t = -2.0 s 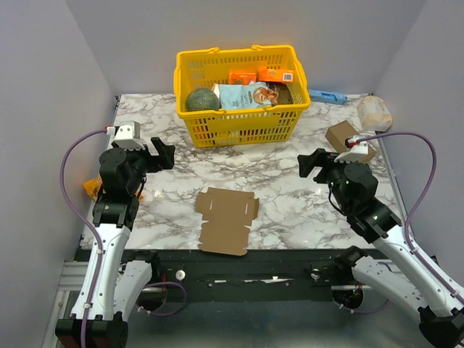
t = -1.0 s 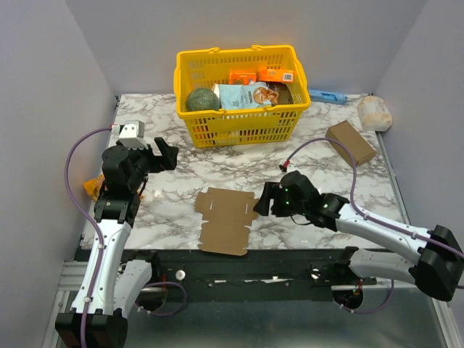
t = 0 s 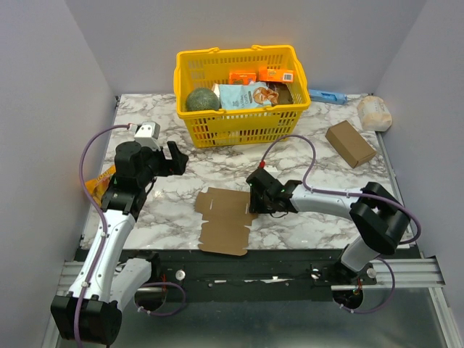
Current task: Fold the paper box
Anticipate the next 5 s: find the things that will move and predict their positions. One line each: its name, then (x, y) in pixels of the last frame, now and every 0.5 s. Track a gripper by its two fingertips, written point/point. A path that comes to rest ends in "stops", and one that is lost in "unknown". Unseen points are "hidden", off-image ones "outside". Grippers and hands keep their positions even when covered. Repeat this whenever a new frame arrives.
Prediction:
brown cardboard box blank: (226, 220) (235, 221) (254, 197) (256, 191) (253, 191) (251, 194) (248, 195) (249, 202) (249, 206) stops
robot's left gripper: (165, 155)/(187, 156) (179, 158)/(199, 161) (197, 159)/(213, 165) (206, 162)/(219, 168) (213, 169)/(226, 175) (224, 172)/(224, 172) (224, 179)/(224, 179) (229, 184)/(229, 184) (229, 188)/(229, 188) (230, 190)/(230, 190) (221, 178)/(232, 195)
robot's right gripper: (250, 209)/(260, 210) (260, 207)/(260, 207) (284, 186)/(284, 186) (291, 181)/(291, 181) (286, 180)/(286, 180) (283, 181)/(285, 181) (277, 174)/(295, 171) (258, 179)/(271, 183) (262, 186)/(276, 174) (261, 189)/(268, 181) (265, 186)/(265, 186)

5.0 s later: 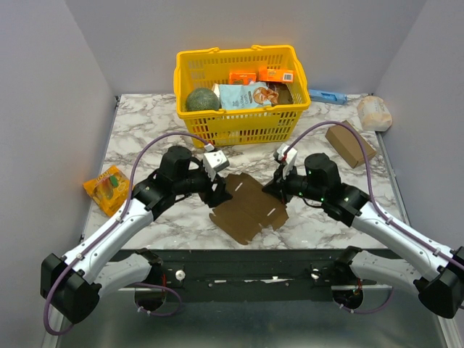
brown cardboard box blank: (248, 207) (255, 204) (257, 203) (255, 206) (253, 210) (251, 212) (250, 215) (251, 216) stops
robot's left gripper: (224, 181)/(233, 196) (213, 176)/(228, 184) (233, 217)/(236, 218) (241, 218)/(241, 218) (244, 218)/(244, 218) (244, 219)/(244, 219) (231, 199)/(242, 203) (235, 195)/(245, 199) (241, 194)/(250, 199) (240, 195)/(250, 201) (247, 198)/(249, 199)
robot's right gripper: (263, 187)/(263, 187) (270, 183)/(270, 183) (271, 182)/(271, 182) (264, 187)/(264, 187) (254, 196)/(254, 196) (253, 197)/(253, 197) (260, 198)/(260, 198) (265, 199)/(265, 199) stops

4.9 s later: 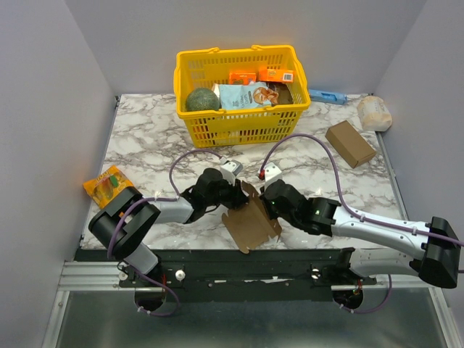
robot's left gripper: (246, 197)/(249, 199) (254, 204)/(256, 205) (249, 199)/(254, 203) (231, 199)/(244, 206) (241, 198)/(249, 202) (246, 202)/(249, 203) (250, 205)/(252, 207) (251, 205)/(253, 206) (253, 208)/(255, 209) (250, 214)/(257, 217) (235, 191)/(249, 200)

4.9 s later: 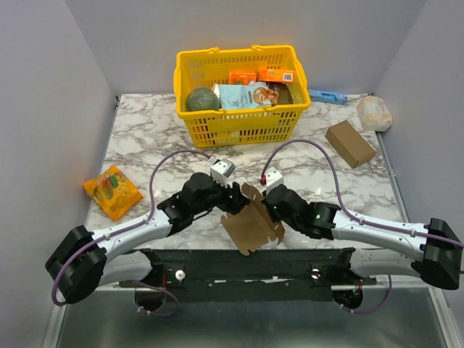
brown cardboard box blank: (252, 221) (254, 224) (252, 227) (252, 229) (251, 230) (251, 231) (258, 209) (263, 194) (268, 201) (271, 204) (274, 206)
robot's left gripper: (236, 192)/(249, 200) (241, 188)/(251, 205) (244, 184)/(254, 202) (249, 190)/(253, 196) (250, 194)/(253, 198) (252, 197)/(253, 199) (240, 191)/(240, 191) (233, 188)/(233, 188) (240, 190)/(240, 190) (243, 191)/(243, 191) (245, 193)/(245, 193)
robot's right gripper: (267, 204)/(267, 204) (266, 207)/(266, 207) (264, 208)/(264, 208) (264, 209)/(264, 209) (265, 208)/(265, 208) (265, 208)/(265, 208) (256, 199)/(271, 192) (255, 187)/(272, 193) (255, 174)/(267, 183) (259, 178)/(265, 183) (262, 182)/(263, 184)

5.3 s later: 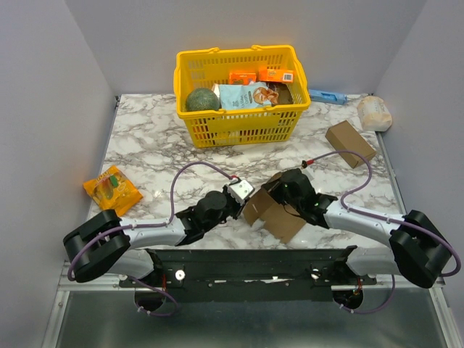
brown cardboard box blank: (276, 208) (284, 209) (286, 210) (287, 211) (287, 215) (285, 218) (283, 219) (283, 217) (282, 213) stops
robot's left gripper: (245, 193)/(249, 197) (247, 191)/(260, 205) (248, 201)/(263, 213) (252, 210)/(261, 215) (258, 208)/(259, 208) (259, 201)/(259, 201) (257, 202)/(257, 202) (256, 203)/(256, 203) (253, 196)/(261, 211) (243, 185)/(256, 203) (245, 191)/(256, 206)
robot's right gripper: (264, 186)/(264, 186) (268, 188)/(268, 188) (270, 187)/(270, 187) (273, 185)/(273, 185) (275, 186)/(275, 186) (271, 178)/(280, 188) (274, 185)/(284, 197) (275, 189)/(278, 195) (275, 190)/(275, 190) stops

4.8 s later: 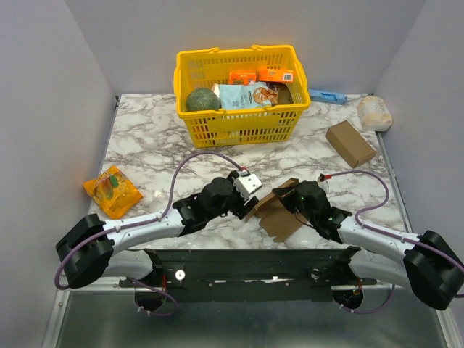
robot's left gripper: (243, 187)/(255, 202) (247, 191)/(257, 206) (250, 191)/(259, 206) (257, 193)/(264, 205) (261, 194)/(265, 203) (263, 196)/(264, 198) (254, 183)/(267, 205) (230, 192)/(247, 208) (236, 203)/(252, 216) (233, 198)/(249, 213) (230, 198)/(248, 208)

